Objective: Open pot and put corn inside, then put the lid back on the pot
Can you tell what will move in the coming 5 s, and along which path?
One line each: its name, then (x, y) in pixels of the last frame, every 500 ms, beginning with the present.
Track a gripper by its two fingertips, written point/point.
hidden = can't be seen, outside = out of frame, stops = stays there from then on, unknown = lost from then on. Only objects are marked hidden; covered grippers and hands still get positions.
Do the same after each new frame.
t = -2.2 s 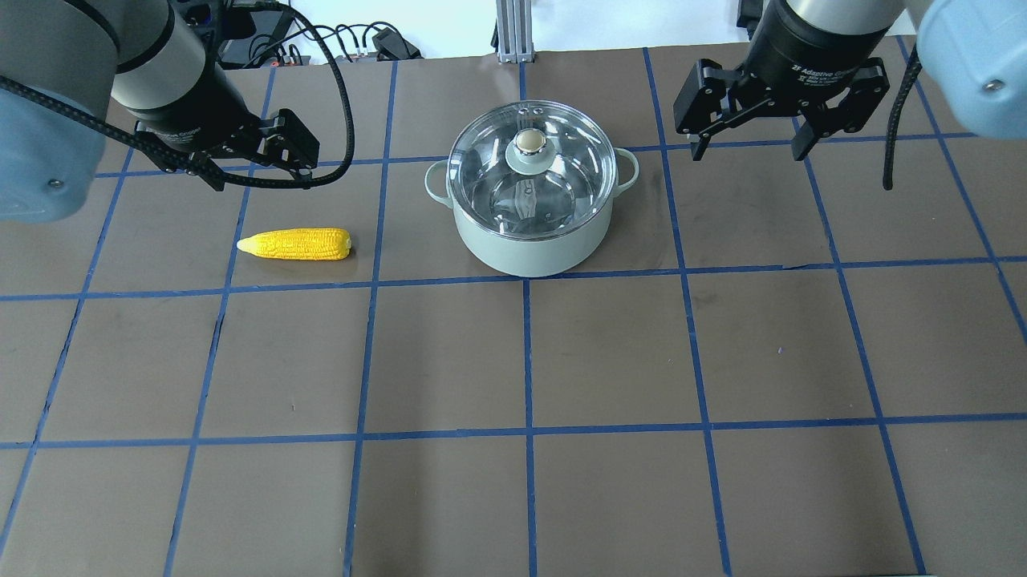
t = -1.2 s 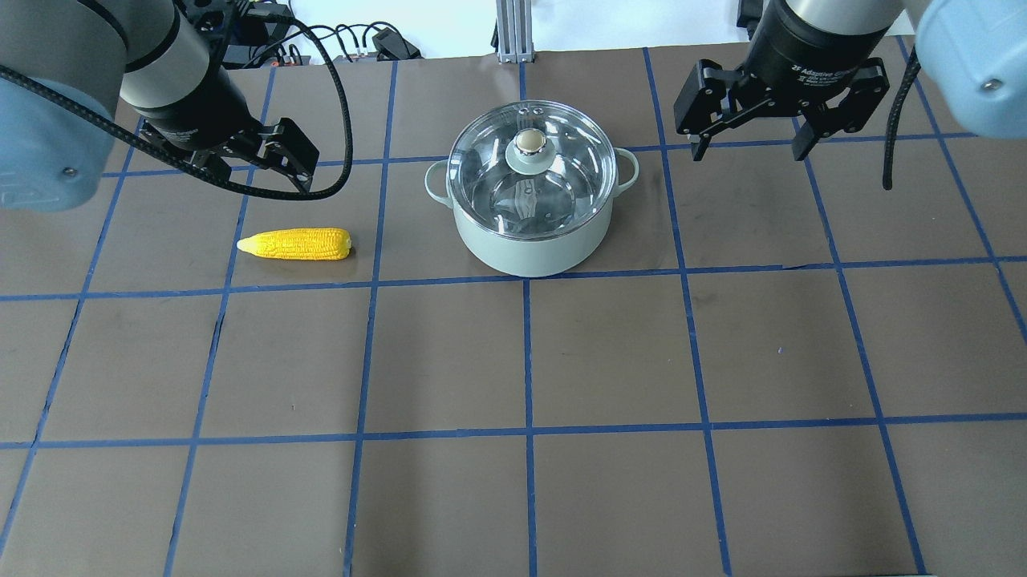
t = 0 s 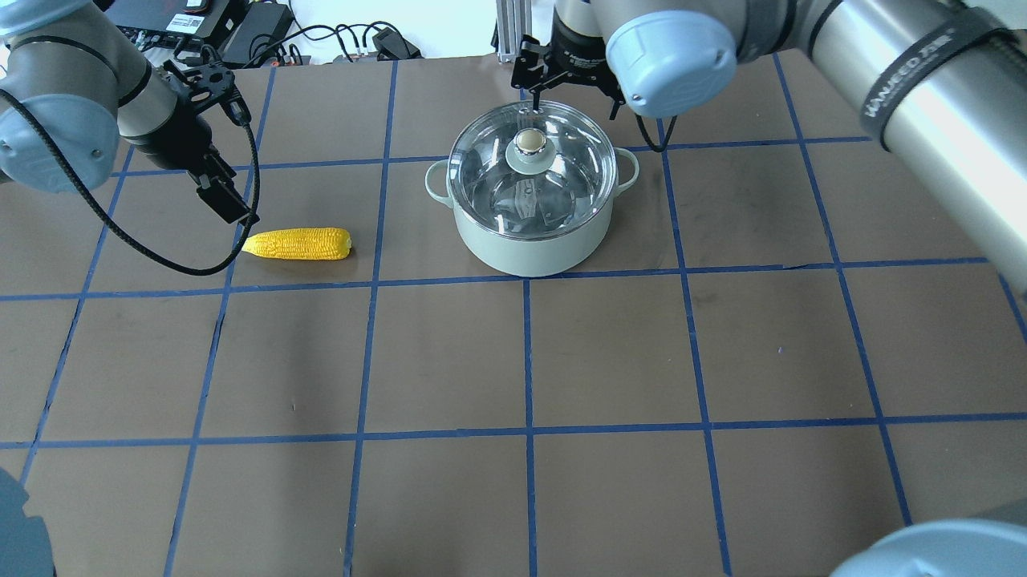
yellow corn cob: (297, 244) (297, 244) (297, 244) (297, 244) (297, 244) (295, 237) (305, 206) (357, 162) (434, 142) (517, 142) (526, 157)
glass pot lid with knob: (531, 168) (531, 168) (531, 168) (529, 167) (527, 164) (564, 152) (660, 154) (717, 170) (725, 178) stops
robot's left gripper: (232, 180)/(254, 221) (269, 197)/(274, 240) (282, 212)/(283, 254) (288, 221)/(288, 261) (292, 225)/(293, 264) (293, 232)/(293, 257) (288, 198)/(289, 220) (369, 149)/(373, 171) (458, 119)/(464, 141) (509, 137)/(514, 157) (517, 141)/(525, 161)
robot's right gripper: (543, 105)/(612, 114) (500, 124)/(562, 135) (499, 137)/(559, 142) (503, 145)/(548, 148) (507, 140)/(541, 142) (532, 115)/(568, 117) (636, 116)/(678, 117) (694, 135)/(740, 133) stops

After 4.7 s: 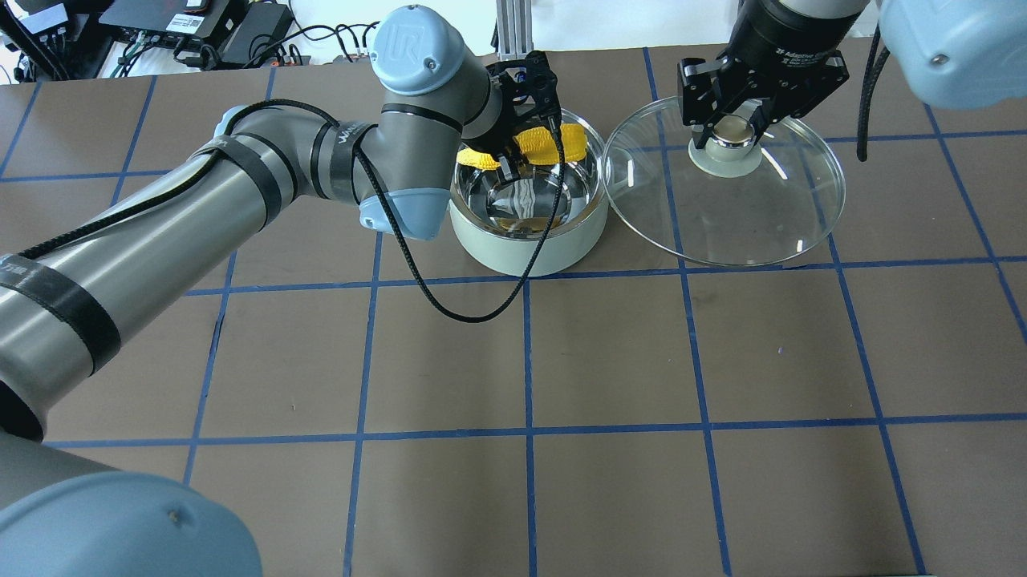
yellow corn cob: (526, 147) (526, 161) (531, 186) stops
glass pot lid with knob: (725, 178) (725, 178) (725, 175) (720, 170) (651, 152) (545, 161) (525, 169) stops
robot's left gripper: (515, 141)/(521, 160) (511, 128)/(528, 166) (490, 104)/(522, 156) (379, 74)/(430, 110) (313, 96)/(376, 113) (245, 146)/(320, 141) (166, 201)/(235, 179) (142, 211)/(215, 186) (173, 215)/(247, 196) (175, 207)/(250, 190) (190, 203)/(269, 190)
robot's right gripper: (697, 142)/(742, 140) (696, 141)/(741, 139) (698, 139)/(744, 136) (692, 132)/(737, 129) (609, 115)/(648, 116) (522, 133)/(557, 136) (507, 143)/(542, 145) (507, 147)/(541, 148) (508, 148)/(542, 148) (509, 150)/(542, 150) (507, 137)/(540, 137)

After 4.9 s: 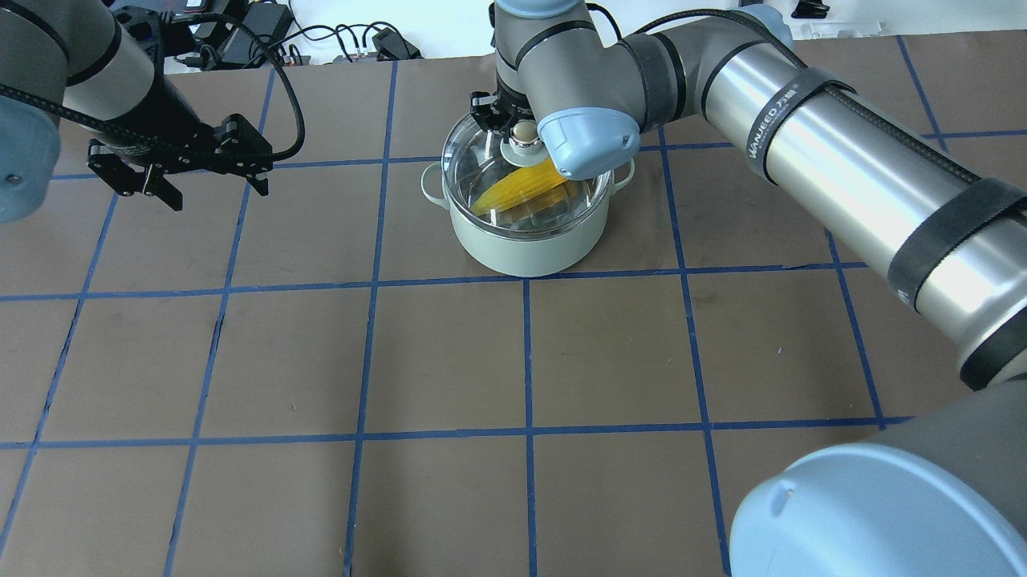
robot's left gripper: (185, 203)/(263, 189) (211, 202)/(289, 191) (220, 204)/(297, 191) stops

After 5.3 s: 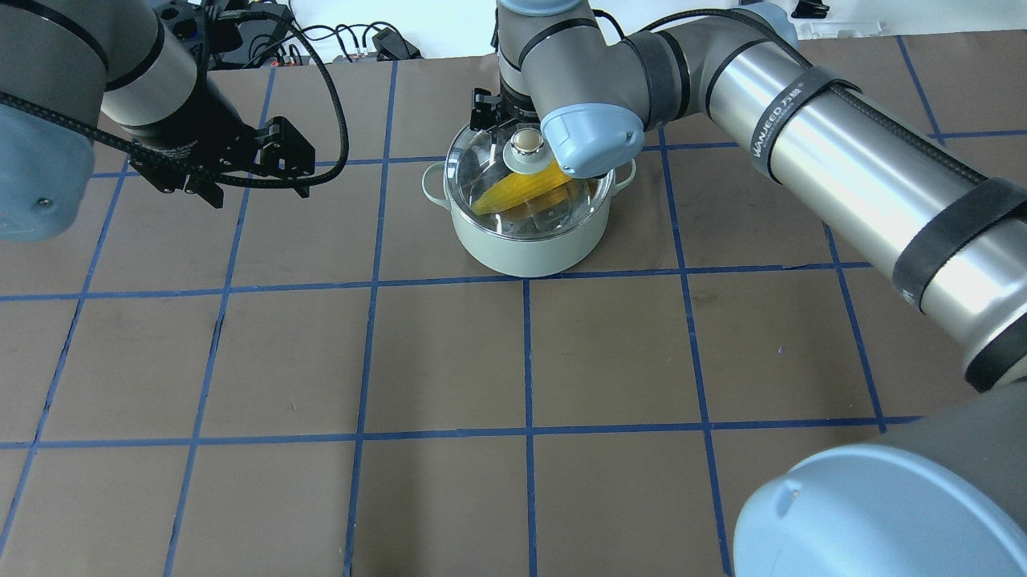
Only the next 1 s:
robot's right gripper: (498, 142)/(558, 143) (531, 133)/(601, 136) (642, 167)/(728, 167)

